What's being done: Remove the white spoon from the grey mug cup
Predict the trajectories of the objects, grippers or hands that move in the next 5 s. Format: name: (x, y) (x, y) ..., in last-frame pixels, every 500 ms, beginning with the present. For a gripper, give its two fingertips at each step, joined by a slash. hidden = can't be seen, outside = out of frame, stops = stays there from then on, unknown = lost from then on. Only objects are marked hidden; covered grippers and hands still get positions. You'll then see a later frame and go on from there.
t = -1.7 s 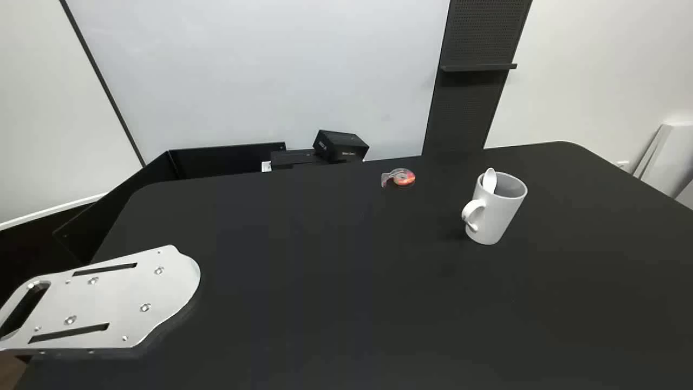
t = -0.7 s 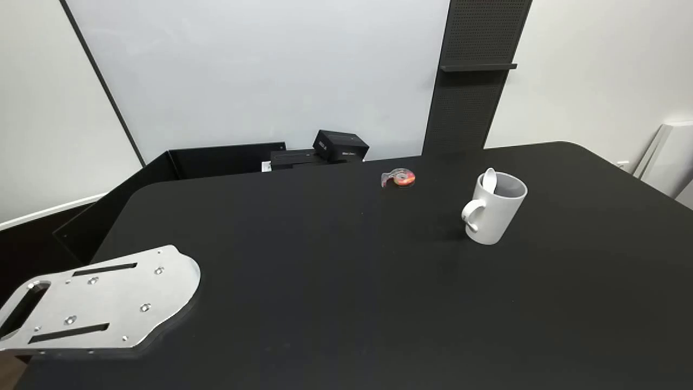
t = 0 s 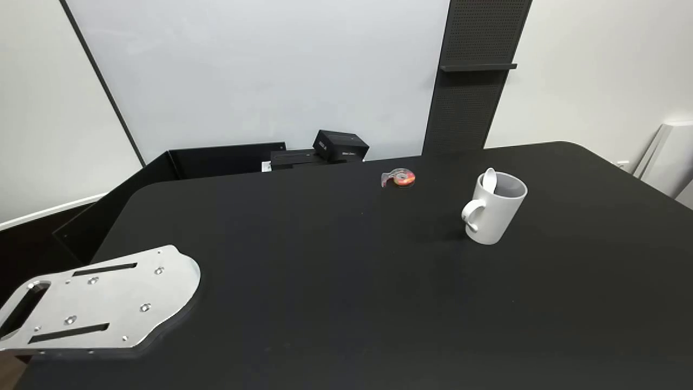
gripper: outside outside outside/(667, 103) (658, 109)/(593, 103) (595, 107)/(538, 99) (556, 110)/(507, 99) (538, 115)/(489, 105) (537, 118)/(487, 108) (540, 123)/(489, 114) (524, 138)/(477, 126) (513, 148)/(470, 135)

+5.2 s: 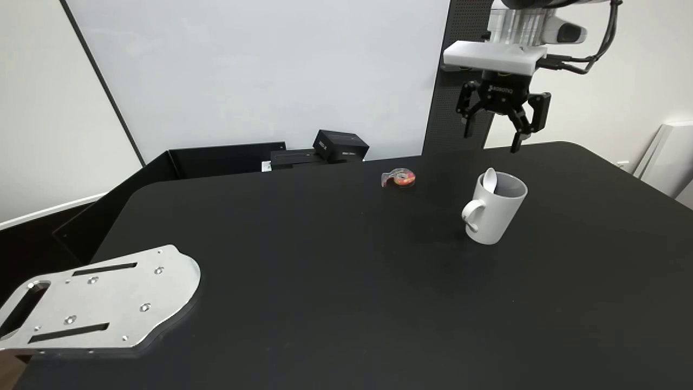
white plastic spoon: (491, 202) (491, 202) (491, 202) (489, 201) (488, 200) (486, 194) (482, 171) (481, 150) (470, 166) (462, 212) (462, 259)
gripper: (512, 151)/(470, 138) (511, 163)/(470, 149) (506, 175)/(467, 160) (498, 177)/(468, 165) (486, 175)/(476, 172) (473, 166)/(472, 165) (466, 142)/(465, 141) (466, 115)/(464, 114) (453, 129)/(452, 129) (439, 175)/(437, 175) (439, 228)/(437, 227)

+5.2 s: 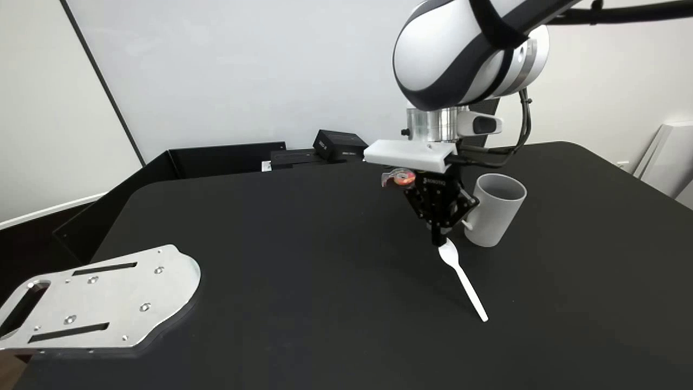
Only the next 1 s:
white plastic spoon: (462, 277) (464, 290) (465, 301)
gripper: (440, 244)/(438, 243) (443, 248)/(426, 241) (423, 206)/(389, 186)

